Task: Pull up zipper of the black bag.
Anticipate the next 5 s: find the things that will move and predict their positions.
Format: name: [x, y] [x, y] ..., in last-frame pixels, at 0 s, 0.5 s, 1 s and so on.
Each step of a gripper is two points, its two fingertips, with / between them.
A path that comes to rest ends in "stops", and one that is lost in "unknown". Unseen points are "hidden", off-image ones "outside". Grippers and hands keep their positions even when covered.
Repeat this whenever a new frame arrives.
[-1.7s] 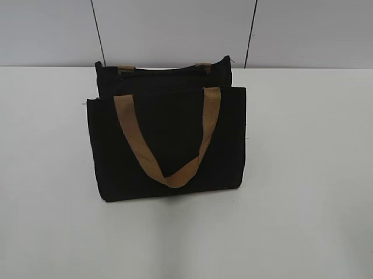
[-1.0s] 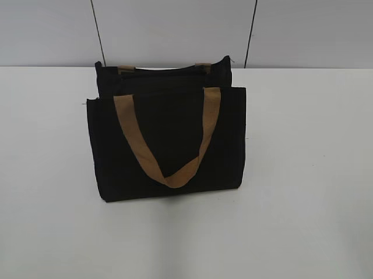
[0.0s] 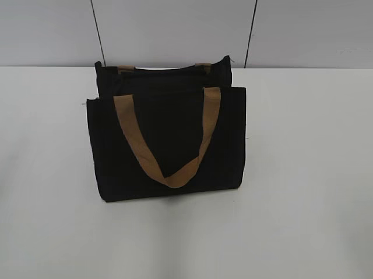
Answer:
robot's left gripper: outside outside [63, 123]/[77, 135] [100, 131]/[108, 143] [117, 134]/[123, 145] [120, 127]/[120, 128] [83, 86]/[84, 87] [69, 65]/[70, 66] [67, 49]/[68, 50] stops
robot's right gripper: outside outside outside outside outside outside outside outside outside [314, 60]/[352, 47] [147, 83]/[175, 66]

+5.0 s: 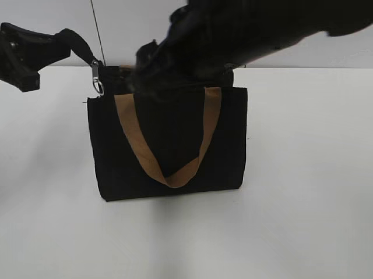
robot's left gripper: [68, 46]/[69, 47] [65, 27]/[66, 27] [68, 24]/[69, 25] [70, 25]/[71, 25] [72, 27]/[73, 28] [72, 40]/[73, 41] [54, 72]/[55, 72] [41, 69]/[42, 69] [38, 72]/[39, 71] [41, 74]/[42, 74] [16, 73]/[47, 69]
robot's right gripper: [139, 83]/[166, 67] [104, 68]/[121, 58] [100, 78]/[117, 69] [92, 84]/[106, 77] [80, 75]/[92, 71] [100, 95]/[100, 95] [111, 78]/[111, 78] [134, 79]/[134, 79] [172, 81]/[172, 81] [241, 83]/[241, 83] [233, 86]/[263, 75]

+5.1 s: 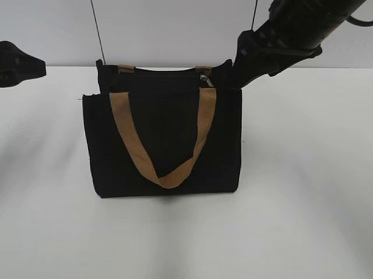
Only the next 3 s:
robot's left gripper: [15, 72]/[45, 69] [33, 76]/[60, 76] [28, 96]/[60, 102] outside/[9, 152] outside stops
robot's right gripper: [236, 84]/[266, 72] [289, 61]/[323, 40] [364, 156]/outside outside outside stops

